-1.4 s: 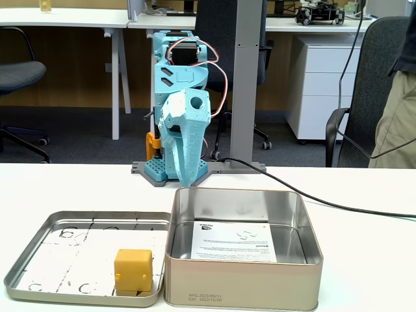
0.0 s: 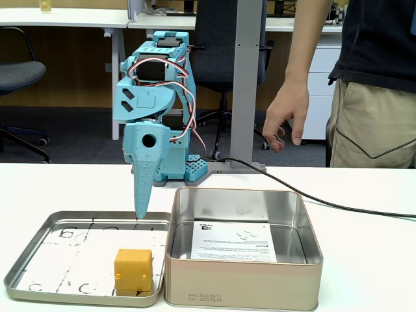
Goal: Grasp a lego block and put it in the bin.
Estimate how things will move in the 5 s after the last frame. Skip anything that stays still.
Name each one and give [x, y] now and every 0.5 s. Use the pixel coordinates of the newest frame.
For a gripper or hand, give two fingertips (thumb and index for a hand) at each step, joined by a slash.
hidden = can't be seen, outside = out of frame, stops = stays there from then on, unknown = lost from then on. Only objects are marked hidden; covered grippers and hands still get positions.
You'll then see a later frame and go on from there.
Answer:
yellow lego block: [133, 271] [133, 271] [133, 271] [133, 271] [134, 244] [135, 211] [136, 177] [243, 157] [227, 222] [220, 233] [218, 238]
human hand: [297, 143]/[278, 151] [300, 139]/[284, 146] [303, 133]/[288, 141] [306, 131]/[292, 139] [310, 133]/[297, 142] [315, 136]/[302, 145] [320, 139]/[307, 148] [326, 137]/[312, 146] [327, 130]/[313, 138] [329, 128]/[315, 135] [331, 128]/[317, 136]
gripper: [135, 226]/[137, 227] [121, 254]/[132, 248] [129, 288]/[137, 277] [130, 306]/[137, 291] outside/[138, 296] [133, 300]/[135, 295] [135, 205]/[136, 205] [259, 176]/[254, 177] [243, 249]/[239, 246] [233, 271]/[229, 267] [229, 265]/[225, 261]

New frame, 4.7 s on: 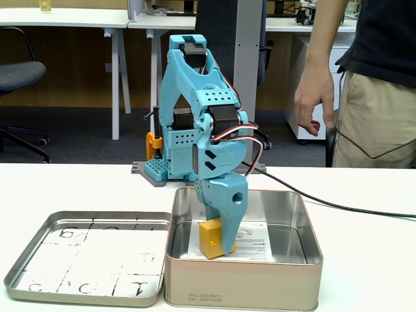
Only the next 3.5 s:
human hand: [330, 127]/[316, 135] [331, 128]/[318, 137] [333, 130]/[319, 139] [331, 129]/[317, 138] [343, 120]/[330, 130] outside outside outside
gripper: [229, 267]/[225, 263] [228, 262]/[225, 258] [220, 234]/[211, 229] [137, 205]/[142, 207] [124, 248]/[125, 248] [123, 248]/[123, 248] [124, 252]/[124, 252] [123, 254]/[123, 254]

